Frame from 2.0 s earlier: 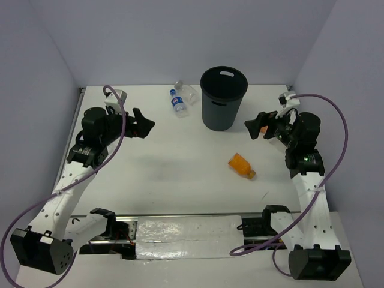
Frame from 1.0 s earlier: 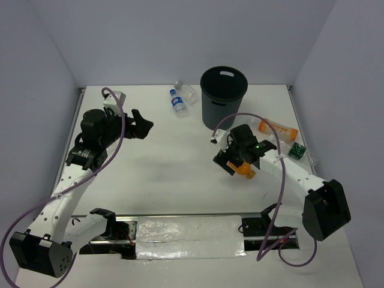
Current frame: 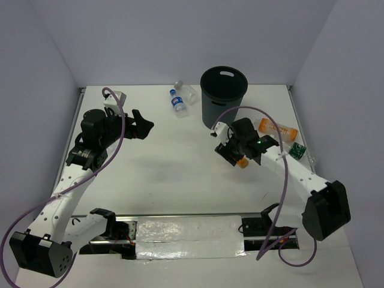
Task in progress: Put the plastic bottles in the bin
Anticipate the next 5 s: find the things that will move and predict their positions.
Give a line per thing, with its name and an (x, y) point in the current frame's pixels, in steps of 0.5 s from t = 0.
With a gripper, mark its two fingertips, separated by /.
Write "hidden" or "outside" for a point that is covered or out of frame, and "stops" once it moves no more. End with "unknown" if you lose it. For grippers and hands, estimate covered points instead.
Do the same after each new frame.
small orange bottle: (235, 156) (226, 92) (226, 77) (224, 99) hidden hidden hidden hidden hidden hidden hidden
blue-label bottle with white cap: hidden hidden hidden hidden hidden (100, 135) (107, 132) (181, 117) (198, 138) (212, 149) (213, 146)
robot's left gripper: (135, 119)/(153, 123) (135, 119)/(153, 122) (133, 119)/(152, 122) (121, 122)/(140, 121) (83, 138)/(99, 127) (92, 148)/(107, 139) (107, 143)/(118, 137) (174, 138)/(180, 141) (192, 152)/(193, 159) (202, 164)/(204, 173) (194, 153)/(200, 167)
robot's right gripper: (226, 159)/(234, 147) (216, 86)/(229, 73) (220, 65)/(239, 57) (206, 113)/(218, 98) (210, 150)/(219, 133) (211, 150)/(220, 132) (211, 150)/(220, 132) (204, 153)/(212, 139) (204, 147)/(212, 135) stops

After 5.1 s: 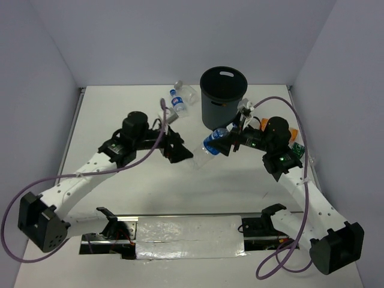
blue-label bottle with white cap: (213, 146) (227, 85) (227, 86) (226, 93) (224, 93) (224, 93) (224, 93) (224, 93) (225, 93) stops
green-label clear bottle: (293, 149) hidden hidden (293, 149) (293, 149) (293, 149) (290, 146) (269, 122) (233, 84) (217, 75) (215, 88)
robot's left gripper: (184, 141)/(193, 154) (146, 122)/(164, 129) (142, 122)/(161, 128) (142, 124)/(161, 130) (143, 125)/(162, 131) (145, 128)/(163, 134) stops
robot's right gripper: (207, 141)/(213, 129) (224, 67)/(242, 58) (224, 72)/(246, 63) (245, 108)/(264, 91) (284, 156)/(296, 139) (295, 156)/(304, 140) (294, 158)/(298, 148) (272, 132)/(278, 119) (218, 81)/(227, 69) (211, 73)/(227, 61) (261, 86)/(281, 80)

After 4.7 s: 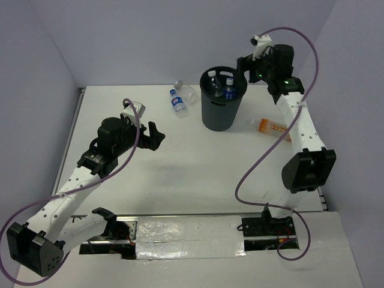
tall orange-label bottle: (274, 129) (274, 129) (274, 128) (273, 126) (275, 112) (258, 96) (231, 84) (222, 83) stops
robot's left gripper: (146, 128)/(164, 134) (146, 128)/(164, 134) (148, 129)/(165, 135) (149, 129)/(166, 136) (148, 128)/(166, 135) (148, 128)/(166, 135) (149, 128)/(166, 136) (150, 130)/(167, 134) (161, 120)/(177, 115) (168, 106)/(183, 97) (172, 111)/(185, 103)
robot's right gripper: (234, 74)/(252, 66) (260, 119)/(276, 107) (266, 136)/(274, 120) (269, 132)/(274, 121) (269, 119)/(278, 108) (228, 83)/(239, 70) (214, 72)/(226, 64) (219, 79)/(237, 69) (217, 139)/(229, 123) (221, 143)/(233, 125) (220, 143)/(232, 125)

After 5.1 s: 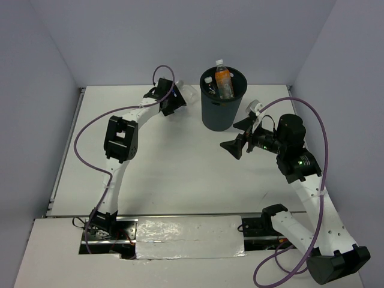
small bottle with blue cap: (176, 103) (173, 101) (178, 89) (219, 81) (224, 75) (223, 62) (230, 76) (234, 84) stops
robot's left gripper: (173, 112)/(184, 105) (169, 118)/(180, 112) (172, 97)/(185, 95) (211, 91)/(224, 93) (216, 86)/(229, 87) (217, 74)/(230, 73) (216, 76)/(233, 75) (197, 73)/(215, 72) (171, 93)/(183, 84) (179, 97)/(189, 87) (180, 102)/(188, 90)
robot's right gripper: (220, 143)/(233, 125) (221, 142)/(234, 124) (228, 137)/(244, 120) (231, 136)/(247, 119) (230, 137)/(245, 120) (230, 137)/(245, 120) (230, 137)/(245, 120) (230, 137)/(245, 120) (229, 136)/(243, 121) stops

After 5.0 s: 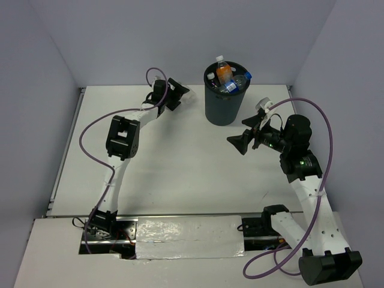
clear jar with silver lid: (185, 93) (187, 92) (188, 92) (187, 94) (187, 93) (186, 90) (190, 77) (212, 70) (218, 68) (216, 70) (214, 73)
robot's left gripper: (180, 102)/(188, 90) (181, 100)/(188, 88) (182, 99)/(188, 87) (182, 99)/(188, 87) (183, 98)/(188, 89) (181, 99)/(188, 91) (179, 79)/(188, 74) (203, 71)/(215, 73) (211, 67)/(223, 69) (207, 73)/(223, 75) (201, 64)/(219, 67)
robot's right gripper: (228, 137)/(242, 121) (227, 137)/(241, 121) (227, 137)/(241, 121) (226, 137)/(240, 122) (226, 137)/(240, 122) (229, 136)/(243, 121) (234, 134)/(250, 119) (236, 133)/(252, 118) (237, 133)/(253, 119) (237, 133)/(253, 119) (241, 131)/(258, 118)

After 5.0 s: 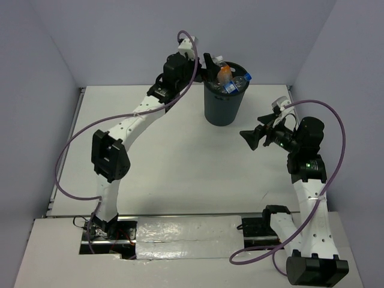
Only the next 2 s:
robot's left gripper: (202, 65)/(220, 68) (174, 78)/(193, 82) (152, 124)/(169, 133) (140, 126)/(159, 136) unknown
robot's right gripper: (241, 131)/(257, 118) (246, 128)/(263, 118) (247, 133)/(266, 122) (250, 128)/(270, 119) unknown

